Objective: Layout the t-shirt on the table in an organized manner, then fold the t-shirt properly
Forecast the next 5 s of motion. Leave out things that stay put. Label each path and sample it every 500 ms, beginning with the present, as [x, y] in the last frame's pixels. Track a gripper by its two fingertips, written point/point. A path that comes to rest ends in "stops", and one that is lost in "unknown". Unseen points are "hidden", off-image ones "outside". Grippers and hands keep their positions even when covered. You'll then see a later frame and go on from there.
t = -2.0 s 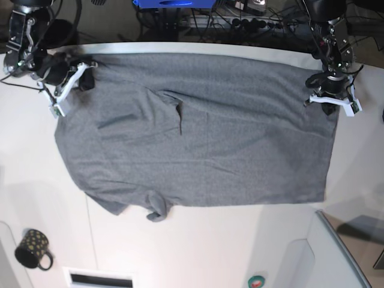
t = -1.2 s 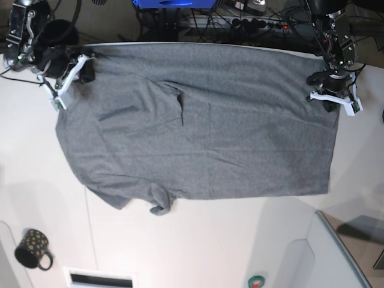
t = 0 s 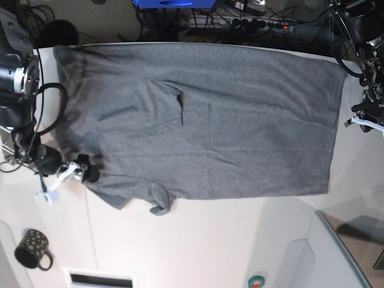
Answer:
robot's left gripper: [368, 128]/[365, 129] [367, 129]/[364, 130] [355, 148]/[336, 161] [335, 159]/[317, 171] [331, 155]/[331, 155] [327, 164]/[327, 165] [334, 148]/[334, 148] [346, 151]/[325, 165] [340, 153]/[319, 164] [323, 158]/[316, 161] [319, 158]/[318, 159]
robot's right gripper: [93, 184]/[72, 180] [92, 174]/[82, 173] [90, 171]/[89, 171] [88, 169]/[87, 169] [88, 170]/[87, 170] [88, 176]/[88, 176] [92, 161]/[91, 162] [92, 162]/[91, 163] [92, 163]/[91, 163] [91, 163]/[90, 163] [93, 170]/[92, 170]

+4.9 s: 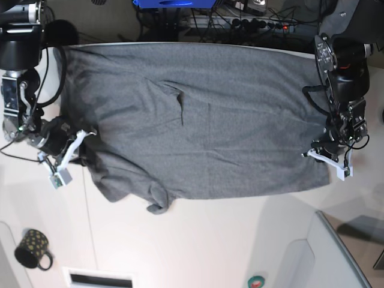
grey t-shirt: [199, 121] [197, 115] [196, 106] [194, 107] [194, 107] [194, 107] [194, 107] [195, 106] [196, 103] stops
robot's left gripper: [318, 158]/[317, 158] [333, 144]/[332, 144] [335, 122]/[334, 122] [334, 122]/[334, 122] [335, 122]/[334, 122] [335, 123]/[335, 123] [336, 123]/[335, 123] [337, 128]/[337, 128] [338, 120]/[337, 120] [365, 116]/[343, 120] [360, 125]/[344, 137]
robot's right gripper: [92, 166]/[91, 166] [98, 152]/[97, 153] [109, 119]/[106, 121] [106, 176]/[84, 182] [123, 172]/[104, 172] [123, 170]/[115, 170] [115, 174]/[114, 174] [109, 169]/[108, 169] [115, 157]/[115, 157] stops

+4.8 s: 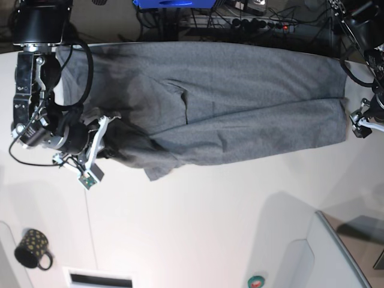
grey t-shirt: [196, 103] [196, 103] [196, 103] [198, 105] [201, 119] [197, 125] [196, 120] [192, 103] [193, 99] [190, 96] [188, 94]
robot's left gripper: [375, 123]/[357, 135] [355, 128]/[340, 142] [341, 135]/[331, 142] [326, 156]/[325, 156] [329, 196]/[328, 197] [325, 210]/[324, 210] [321, 183]/[320, 183] [324, 159]/[323, 159] [321, 156]/[320, 156] [324, 155]/[323, 155] [328, 160]/[327, 160]
robot's right gripper: [115, 157]/[115, 157] [115, 156]/[115, 157] [115, 157]/[114, 157] [114, 171]/[113, 171] [104, 198]/[103, 199] [96, 198]/[95, 198] [103, 170]/[103, 170] [83, 144]/[82, 144] [84, 118]/[83, 118] [96, 93]/[95, 94] [97, 84]/[97, 84]

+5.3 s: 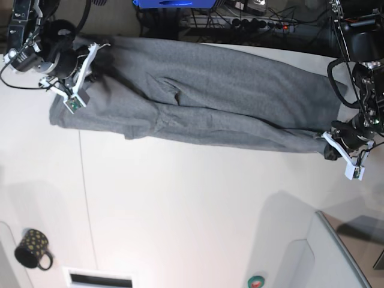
grey t-shirt: [188, 94] [188, 93] [188, 91] [188, 90] [188, 88] [188, 87] [188, 86] [188, 88] [189, 94] [190, 111] [190, 112]
robot's left gripper: [328, 158]/[327, 158] [327, 152]/[326, 152] [331, 145]/[330, 145] [332, 141]/[331, 140] [332, 134]/[331, 134] [324, 130]/[323, 130] [340, 131]/[321, 126] [322, 131]/[322, 131] [318, 116]/[318, 116] [312, 130]/[312, 130] [332, 128]/[331, 128]
robot's right gripper: [99, 81]/[98, 81] [101, 74]/[100, 74] [102, 69]/[101, 70] [96, 69]/[96, 70] [99, 62]/[99, 62] [108, 56]/[94, 61] [88, 86]/[65, 92] [71, 107]/[71, 107] [74, 118]/[73, 118] [82, 141]/[82, 141] [75, 150]/[75, 150]

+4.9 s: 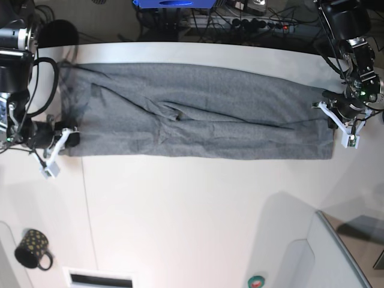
grey t-shirt: [190, 112] [190, 112] [190, 112] [190, 112] [190, 112] [198, 111] [206, 110] [192, 110] [184, 110] [181, 110] [178, 110]
robot's left gripper: [330, 126]/[330, 126] [362, 129]/[362, 129] [349, 136]/[324, 140] [349, 122]/[325, 131] [332, 134]/[316, 139] [325, 130]/[324, 131] [338, 133]/[336, 133] [292, 132]/[290, 132] [240, 133]/[237, 132] [221, 135]/[218, 134] [211, 129]/[208, 128]
robot's right gripper: [76, 145]/[75, 145] [70, 170]/[68, 170] [73, 139]/[71, 139] [73, 136]/[72, 137] stops

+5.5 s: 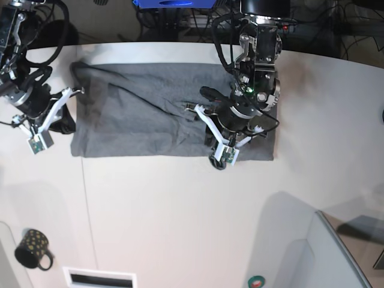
robot's left gripper: [209, 144]/[207, 143] [203, 140]/[200, 139] [191, 135]/[188, 134] [191, 133]/[188, 132] [190, 128]/[188, 127] [188, 131]/[185, 129] [172, 126]/[153, 114] [198, 142]/[175, 129] [204, 104]/[204, 104] [308, 119]/[308, 119] [316, 110]/[316, 110]
robot's right gripper: [72, 135]/[71, 136] [72, 139]/[70, 139] [72, 139]/[70, 139] [72, 139]/[70, 139] [72, 139]/[70, 139] [72, 139]/[70, 139] [72, 139]/[70, 139] [72, 137]/[71, 138] [76, 137]/[75, 137] [56, 118]/[40, 111] [80, 116]/[67, 109]

